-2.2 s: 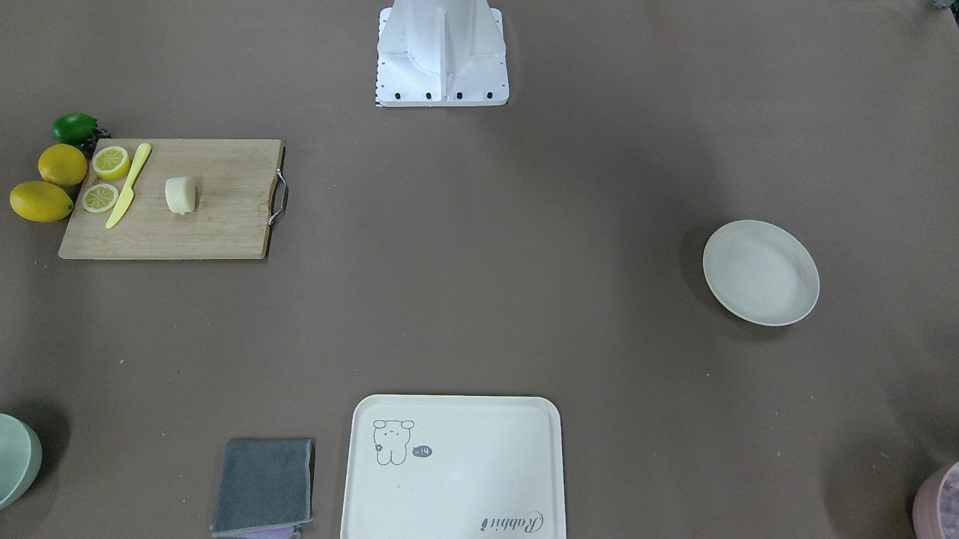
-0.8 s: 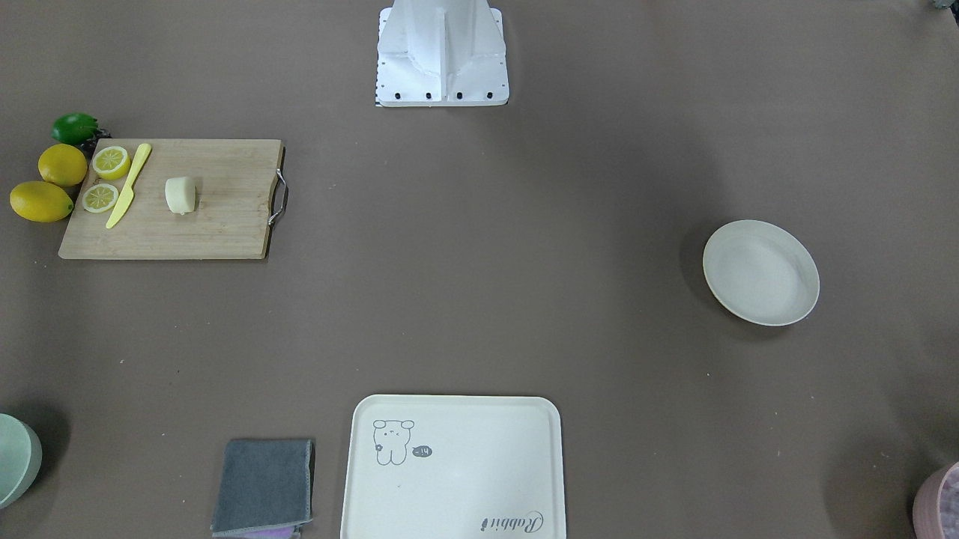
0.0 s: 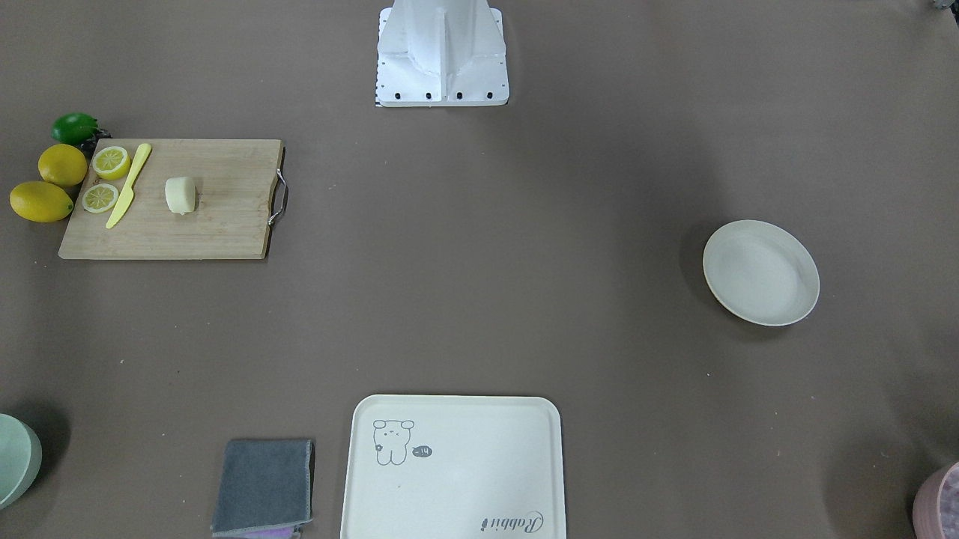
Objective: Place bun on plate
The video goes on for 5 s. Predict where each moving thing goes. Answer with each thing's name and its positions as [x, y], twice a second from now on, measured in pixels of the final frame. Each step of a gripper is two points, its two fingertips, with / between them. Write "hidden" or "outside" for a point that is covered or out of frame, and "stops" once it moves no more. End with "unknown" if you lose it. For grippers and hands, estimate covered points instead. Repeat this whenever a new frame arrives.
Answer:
robot's left gripper: outside outside outside outside outside outside/[943, 283] outside/[940, 289] [934, 305]/[878, 292] [859, 310]/[810, 292] [827, 309]/[784, 290] [810, 305]/[788, 295]
robot's right gripper: outside outside outside outside outside outside outside [10, 289]/outside [12, 298]/outside [5, 304]/outside [2, 308]/outside

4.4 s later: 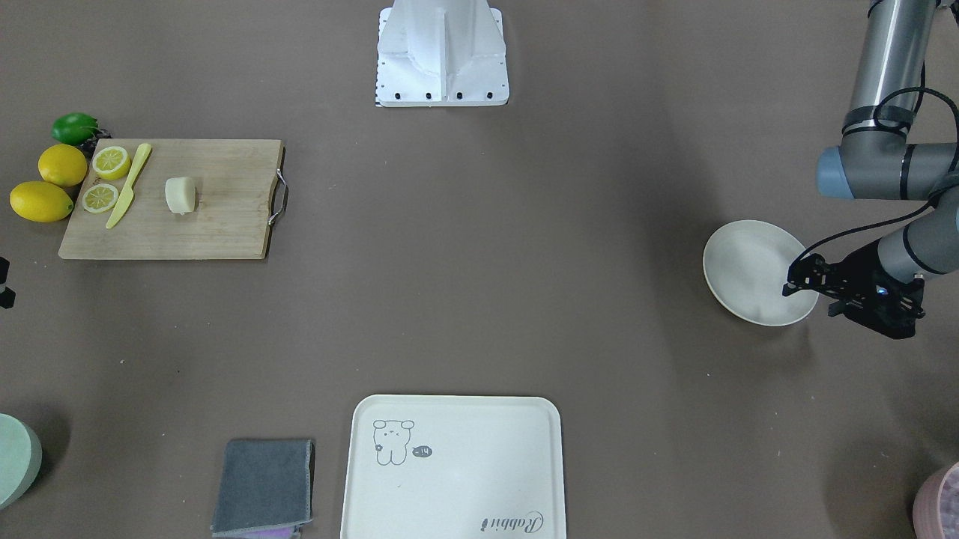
round cream plate: [761, 273] [755, 285] [749, 297] [715, 314] [638, 302] [545, 275] [452, 248] [442, 258] stops
robot's left gripper: [830, 309]/[786, 290] [813, 306]/[785, 293] [805, 309]/[803, 308] [790, 334]/[788, 333] [694, 319]/[691, 318] [563, 291]/[561, 290] [508, 262]/[504, 260] [536, 270]/[499, 249] [657, 307]/[603, 279] [814, 342]/[755, 315] [861, 358]/[800, 331]
robot's right gripper: [5, 302]/outside [2, 308]/outside [4, 311]/outside [9, 313]/outside [17, 313]/outside [28, 313]/outside [46, 311]/outside [54, 307]/outside [69, 303]/outside [114, 288]/[45, 308] [153, 261]/[90, 275]

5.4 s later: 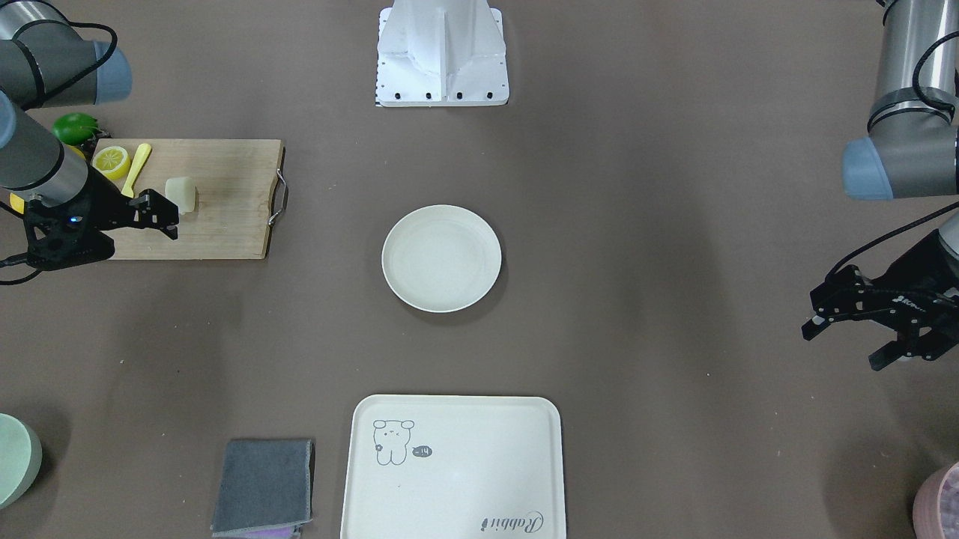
small white bun: [180, 195] [180, 195] [180, 195] [180, 195] [180, 201] [181, 208] [188, 220] [223, 253] [272, 270] [336, 271] [398, 272]
robot's left gripper: [871, 363]/[808, 336] [884, 375]/[817, 349] [889, 379]/[820, 353] [892, 384]/[822, 358] [890, 386]/[819, 360] [890, 385]/[819, 359] [877, 383]/[807, 356] [863, 390]/[793, 363] [863, 397]/[790, 369] [859, 392]/[787, 365] [859, 391]/[787, 366]
robot's right gripper: [173, 236]/[114, 248] [190, 212]/[133, 222] [200, 200]/[145, 209] [205, 194]/[155, 203] [189, 198]/[164, 202] [184, 202]/[175, 204] [194, 230]/[187, 231] [217, 264]/[210, 266] [267, 277]/[260, 279] [348, 301]/[341, 304] [416, 265]/[411, 268]

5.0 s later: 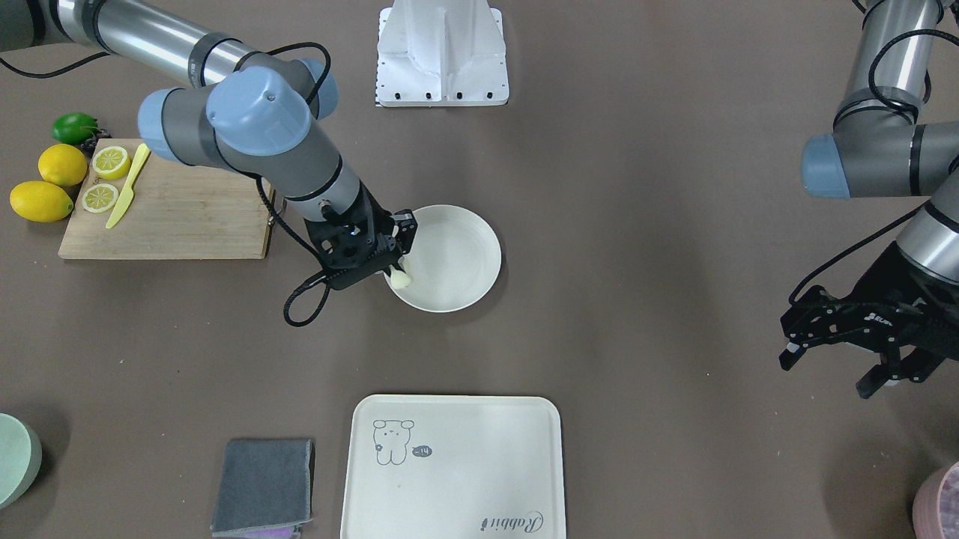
small white bun: [397, 273] [424, 253] [440, 244] [435, 256] [429, 269] stops
robot's left gripper: [859, 391]/[787, 366] [861, 388]/[791, 366] [862, 387]/[792, 367] [863, 388]/[793, 368] [868, 384]/[799, 364] [872, 382]/[803, 363] [938, 380]/[870, 365] outside outside outside outside
robot's right gripper: [415, 266]/[410, 269] [444, 245]/[439, 248] [447, 243]/[438, 249] [465, 228]/[425, 253] [469, 223]/[423, 253] [454, 229]/[402, 261] [371, 258]/[312, 288] [265, 289]/[195, 322] [142, 312]/[60, 347] [11, 314]/outside outside

